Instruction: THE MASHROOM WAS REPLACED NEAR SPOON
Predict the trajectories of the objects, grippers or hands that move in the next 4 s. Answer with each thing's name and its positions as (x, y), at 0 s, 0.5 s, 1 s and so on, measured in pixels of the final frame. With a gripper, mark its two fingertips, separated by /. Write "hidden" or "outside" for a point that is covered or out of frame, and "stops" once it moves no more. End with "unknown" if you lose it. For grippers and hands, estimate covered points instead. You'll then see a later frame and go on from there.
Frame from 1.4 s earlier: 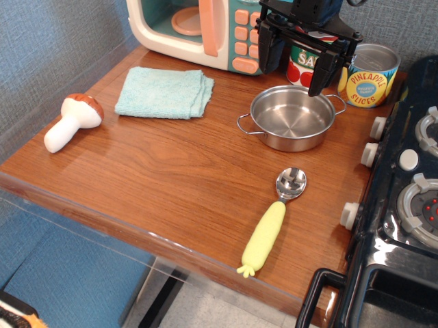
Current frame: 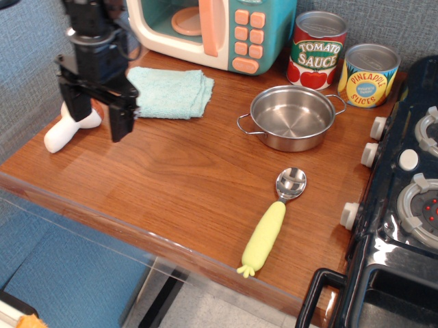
toy mushroom with white stem and brown cap: (75, 121) (75, 121) (75, 121) (86, 113) (106, 101) (134, 103) (200, 166) (205, 199) (206, 206)
black robot gripper: (80, 120)/(118, 140) (53, 119)/(89, 136) (35, 122)/(71, 138) (51, 123)/(83, 137) (80, 117)/(105, 128) (116, 126)/(134, 135) (178, 192)/(196, 203) (175, 197)/(210, 215) (166, 165)/(214, 193)

